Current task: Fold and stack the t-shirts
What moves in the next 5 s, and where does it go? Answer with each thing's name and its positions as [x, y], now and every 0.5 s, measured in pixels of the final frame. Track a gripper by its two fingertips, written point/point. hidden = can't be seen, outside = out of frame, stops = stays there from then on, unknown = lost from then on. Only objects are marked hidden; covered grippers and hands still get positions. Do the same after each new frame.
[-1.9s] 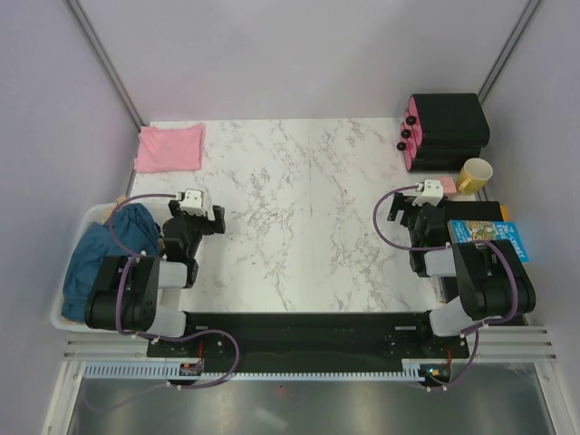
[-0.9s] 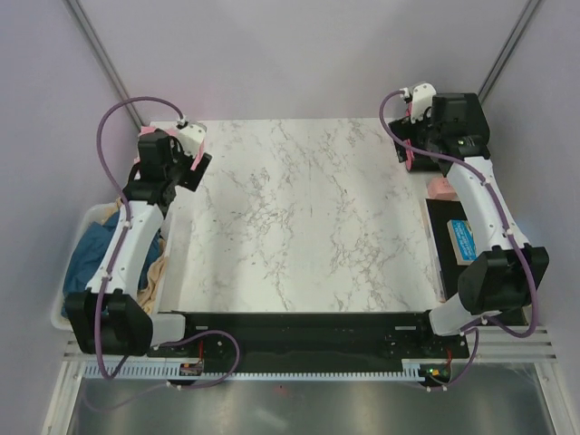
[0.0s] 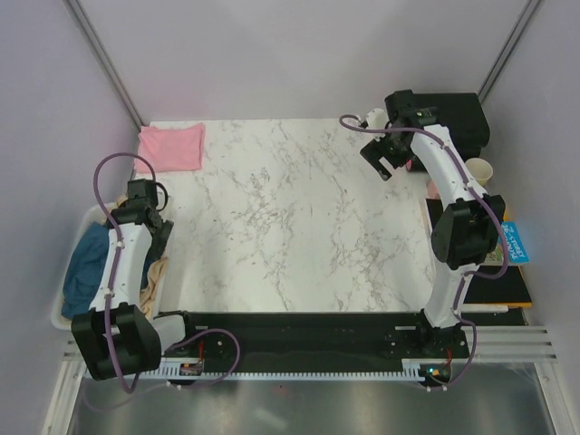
blue t-shirt: [107, 258] [106, 259] [131, 211] [179, 175] [260, 200] [277, 213] [284, 218] [284, 220] [287, 220] [302, 189] [311, 174]
robot's left gripper: [122, 248]/[148, 256] [124, 248]/[124, 248] [101, 167]/[101, 167] [166, 130]/[166, 130] [265, 159]/[265, 159] [286, 145]/[301, 165] [234, 150]/[257, 169] [226, 151]/[250, 171] [226, 150]/[249, 171] [222, 150]/[246, 169] [217, 157]/[241, 175]
robot's right gripper: [384, 178]/[405, 159] [375, 178]/[395, 157] [372, 189]/[391, 169] [366, 171]/[388, 153] [371, 136]/[398, 118] [371, 143]/[397, 124] [340, 195]/[357, 182] [328, 206]/[338, 194] [338, 217]/[338, 217] [352, 150]/[352, 150] [353, 135]/[369, 112]

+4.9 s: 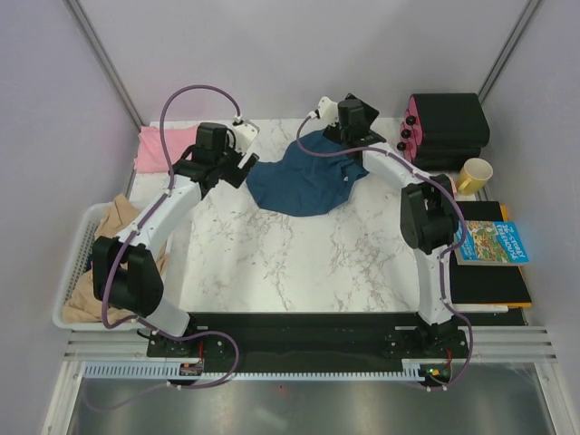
blue t-shirt: [310, 174] [318, 170] [321, 169] [321, 169] [329, 175] [347, 192] [360, 205] [361, 206] [362, 206] [362, 202] [374, 157]
robot's left gripper: [217, 154]/[241, 172] [168, 147]/[198, 156] [147, 152]/[178, 157] [142, 152]/[172, 157] [136, 152]/[167, 156] [144, 143]/[174, 147] [151, 134]/[180, 139] [166, 132]/[194, 139] [169, 133]/[197, 140] [173, 135]/[199, 141] [247, 158]/[262, 176]
robot's right gripper: [353, 132]/[368, 109] [307, 173]/[320, 147] [273, 203]/[282, 179] [271, 209]/[276, 193] [285, 214]/[285, 214] [348, 246]/[348, 246] [377, 264]/[375, 244] [363, 268]/[362, 252] [372, 278]/[370, 268] [365, 246]/[365, 246] [387, 94]/[387, 94]

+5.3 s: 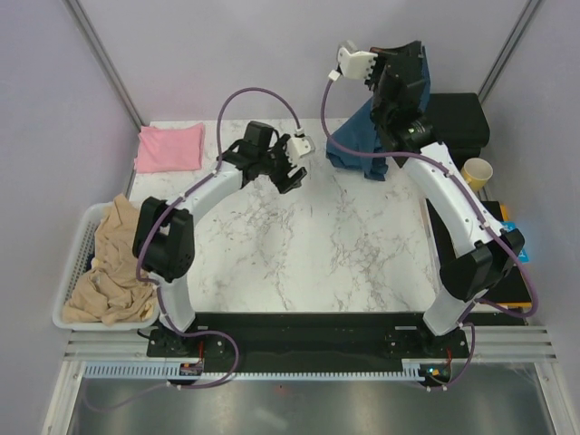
blue t-shirt: [381, 131] [386, 135] [388, 136] [384, 136] [322, 128] [324, 146] [330, 151] [330, 150] stops
robot's left gripper: [291, 163]/[301, 185] [346, 154]/[358, 172] [345, 150]/[360, 166] [335, 148]/[335, 148] [251, 84]/[272, 98] [272, 132]/[286, 155] [284, 164]/[293, 188] [283, 180]/[291, 201] [284, 181]/[290, 201] [283, 188]/[285, 197] [275, 182]/[275, 182]
robot's right gripper: [416, 41]/[416, 41] [424, 31]/[424, 31] [422, 35]/[422, 35] [419, 45]/[419, 45] [420, 57]/[420, 57] [419, 64]/[419, 64] [420, 68]/[420, 68] stops

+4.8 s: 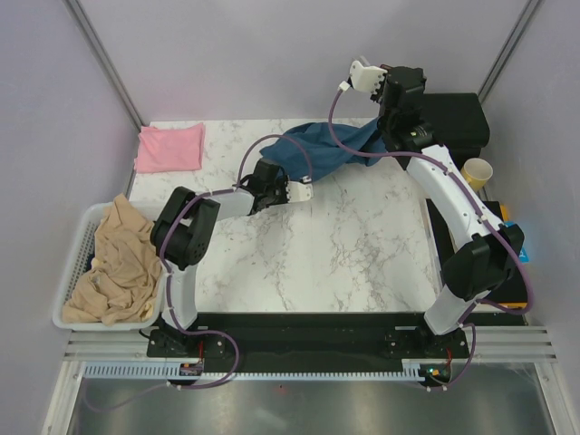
blue t-shirt: [330, 149] [319, 145] [302, 129] [290, 143] [288, 155] [286, 85] [296, 92] [296, 168] [297, 197] [301, 157] [293, 100]
robot's left gripper: [280, 191]/[280, 191] [247, 100]/[247, 100] [201, 20]/[201, 20] [177, 90]/[177, 90] [198, 87]/[198, 87] [183, 19]/[183, 19] [163, 58]/[163, 58] [220, 190]/[220, 190] [223, 233]/[223, 233] [218, 128]/[218, 128] outside
robot's right gripper: [419, 69]/[419, 69] [425, 83]/[425, 83] [442, 40]/[442, 40] [456, 46]/[456, 46] [418, 45]/[418, 45] outside [450, 18]/[450, 18] [394, 173]/[394, 173] [408, 231]/[408, 231] [400, 111]/[400, 111] outside

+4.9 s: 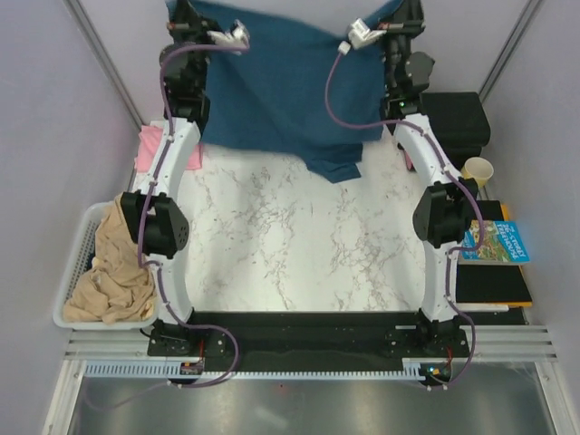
blue t-shirt: [292, 89] [295, 136] [299, 180] [302, 206] [305, 216] [306, 223] [306, 223] [306, 223] [307, 219] [310, 210] [310, 210]
robot's left gripper: outside [149, 76]/[149, 76] [221, 216]/[221, 216] [218, 249]/[218, 249] [215, 247]/[204, 276] [216, 193]/[216, 210] [215, 178]/[215, 178] [216, 174]/[216, 174] [216, 163]/[216, 163] [214, 164]/[214, 164] [214, 173]/[214, 173]
robot's right gripper: outside [461, 39]/[461, 39] [411, 184]/[411, 184] [419, 240]/[419, 240] [432, 265]/[417, 236] [405, 188]/[405, 188] [369, 151]/[369, 151] [358, 157]/[358, 157] [362, 152]/[362, 152] [375, 144]/[375, 144] [373, 154]/[379, 144]

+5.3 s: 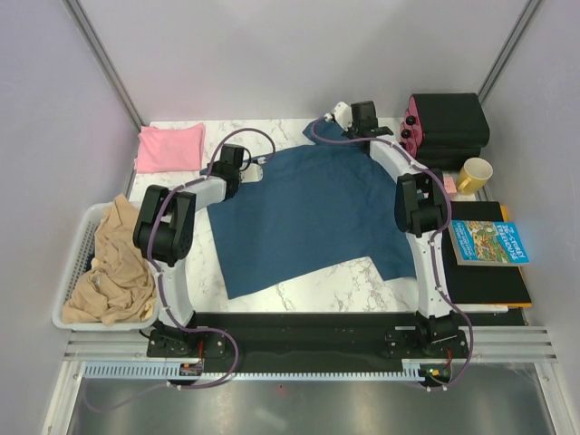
blue t-shirt: [310, 209] [310, 209] [310, 208] [310, 204] [309, 199] [306, 197] stops
robot's left gripper: [211, 169]/[211, 169] [208, 176]/[208, 176] [208, 180]/[208, 180] [213, 172]/[213, 172] [213, 157]/[213, 157] [203, 151]/[203, 151] [198, 138]/[200, 156] [208, 140]/[213, 160] [206, 225]/[206, 242] [206, 242]/[205, 258] [206, 249]/[204, 265]
robot's right gripper: [368, 137]/[368, 137] [351, 141]/[351, 141] [354, 137]/[354, 137] [369, 136]/[369, 136] [372, 137]/[372, 137] [375, 143]/[375, 143] [375, 141]/[387, 131] [374, 160]/[382, 147] [398, 246]/[401, 223] [403, 291]/[398, 268] [387, 297]/[382, 277]

